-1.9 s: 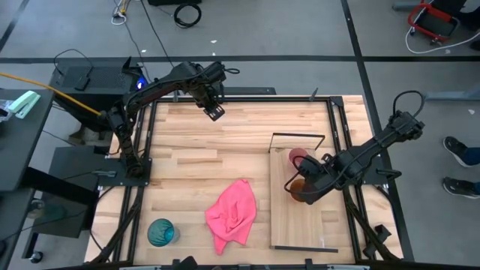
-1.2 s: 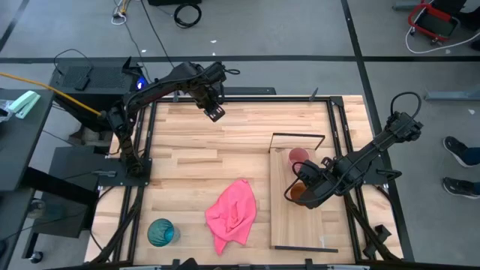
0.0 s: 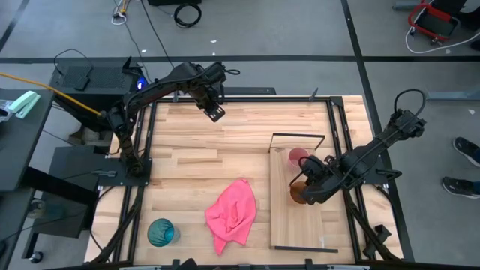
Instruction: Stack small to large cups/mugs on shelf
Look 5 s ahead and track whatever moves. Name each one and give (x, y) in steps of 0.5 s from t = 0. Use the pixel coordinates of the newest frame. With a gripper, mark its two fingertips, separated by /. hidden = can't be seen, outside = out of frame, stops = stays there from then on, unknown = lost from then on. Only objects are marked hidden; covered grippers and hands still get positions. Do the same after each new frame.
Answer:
teal textured cup: (163, 232) (163, 232) (163, 232) (163, 232) (163, 232) (163, 232) (163, 232) (163, 232) (166, 229) (178, 217) (207, 189)
robot's left gripper: (211, 111)/(214, 114) (203, 125)/(205, 128) (194, 144)/(196, 147) (159, 182)/(161, 183) (145, 213)/(147, 215) (145, 219)/(150, 222) (150, 219)/(157, 223) (153, 222)/(158, 225) (155, 223)/(156, 223) (167, 218)/(167, 218) (195, 170)/(195, 170)
robot's right gripper: (306, 184)/(308, 182) (310, 172)/(311, 170) (309, 163)/(310, 161) (304, 166)/(305, 164) stops

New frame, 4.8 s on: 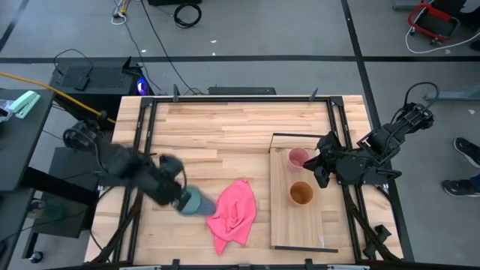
teal textured cup: (195, 202) (225, 169) (242, 157) (248, 160) (249, 164) stops
robot's left gripper: (182, 193)/(182, 193) (214, 149)/(214, 149) (236, 144)/(236, 145) (242, 150)/(242, 150) (244, 155)/(244, 155) (244, 155)/(244, 155) (244, 156)/(244, 157) (244, 158)/(247, 162) (242, 150)/(246, 154) (232, 135)/(235, 138) (209, 112)/(213, 115)
robot's right gripper: (303, 166)/(305, 164) (303, 166)/(305, 164) (303, 166)/(304, 164) (302, 164)/(303, 161) (301, 161)/(303, 159) (301, 162)/(303, 159) (301, 162)/(303, 159) (301, 162)/(303, 159) (300, 162)/(301, 160) (287, 150)/(288, 148) (275, 141)/(276, 139)

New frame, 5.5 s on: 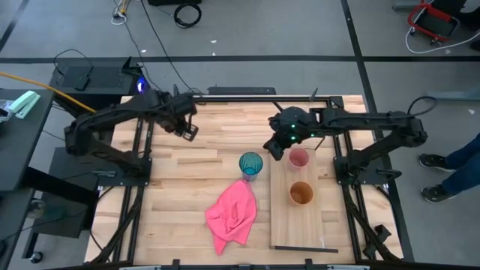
teal textured cup: (251, 167) (251, 167) (251, 167) (252, 167) (252, 167) (252, 167) (253, 171) (250, 169) (263, 174) (281, 185) (302, 209)
robot's left gripper: (178, 129)/(182, 130) (187, 139)/(191, 141) (189, 139)/(192, 140) (190, 138)/(193, 140) (190, 138)/(193, 140) (191, 138)/(194, 140) (191, 138)/(194, 140) (191, 138)/(194, 139) (193, 138)/(195, 139) stops
robot's right gripper: (263, 147)/(264, 146) (260, 148)/(261, 146) (261, 157)/(263, 154) (260, 157)/(263, 154) (259, 161)/(263, 158) (259, 162)/(262, 159) (260, 161)/(261, 160) (259, 160)/(259, 159) (268, 150)/(268, 150) (290, 169)/(290, 169) (314, 197)/(314, 197)

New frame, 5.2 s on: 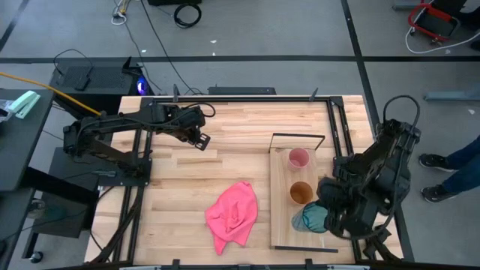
teal textured cup: (311, 218) (313, 230) (308, 224) (307, 229) stops
robot's left gripper: (197, 136)/(198, 137) (197, 136)/(198, 137) (197, 137)/(198, 137) (197, 137)/(198, 137) (197, 137)/(198, 137) (197, 137)/(198, 137) (197, 137)/(198, 137) (197, 137)/(198, 137) (197, 137)/(198, 137) (197, 137)/(198, 137) (210, 158)/(211, 159)
robot's right gripper: (318, 203)/(318, 203) (318, 217)/(318, 217) (311, 212)/(311, 212) (310, 215)/(310, 215) (308, 218)/(308, 218) (308, 219)/(308, 217) (307, 220)/(307, 216) (306, 220)/(306, 216) (309, 217)/(309, 214) (324, 204)/(324, 201) (343, 185)/(341, 183)

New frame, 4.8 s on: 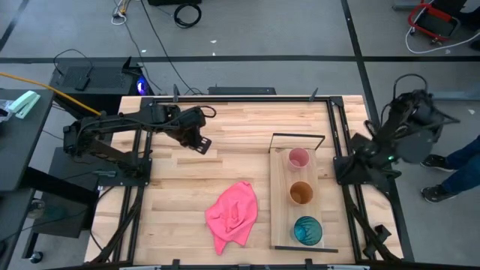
robot's left gripper: (199, 145)/(200, 145) (210, 175)/(209, 176) (174, 213)/(172, 215) (162, 209)/(160, 211) (167, 170)/(165, 172) (187, 127)/(187, 128) (190, 87)/(190, 89) (194, 79)/(194, 80) (193, 76)/(193, 77) (194, 78)/(194, 80) (199, 79)/(199, 80)
robot's right gripper: (339, 185)/(338, 182) (365, 219)/(360, 216) outside (385, 214)/(379, 212) (357, 175)/(353, 172) (334, 117)/(334, 114) (334, 89)/(335, 87) (330, 72)/(332, 71) (348, 76)/(350, 74) (367, 84)/(369, 83) (352, 82)/(354, 81)

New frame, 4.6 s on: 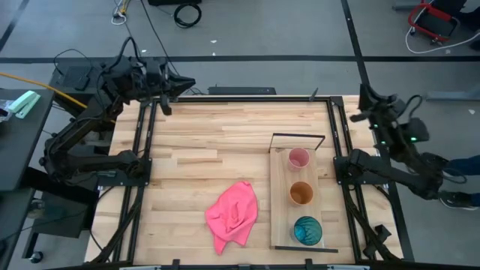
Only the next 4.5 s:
robot's left gripper: (195, 80)/(195, 82) (200, 78)/(200, 80) (189, 70)/(190, 70) (176, 79)/(176, 80) (167, 100)/(167, 101) (171, 103)/(171, 104) (172, 104)/(172, 105) (174, 106)/(174, 107) (167, 101)/(167, 102) (160, 109)/(160, 111)
robot's right gripper: (362, 84)/(364, 83) (351, 79)/(354, 79) (356, 74)/(359, 74) (357, 73)/(360, 73) (349, 80)/(352, 79) (347, 88)/(349, 88) (343, 92)/(345, 91) (342, 92)/(344, 92) (342, 92)/(344, 92) (345, 90)/(347, 90)

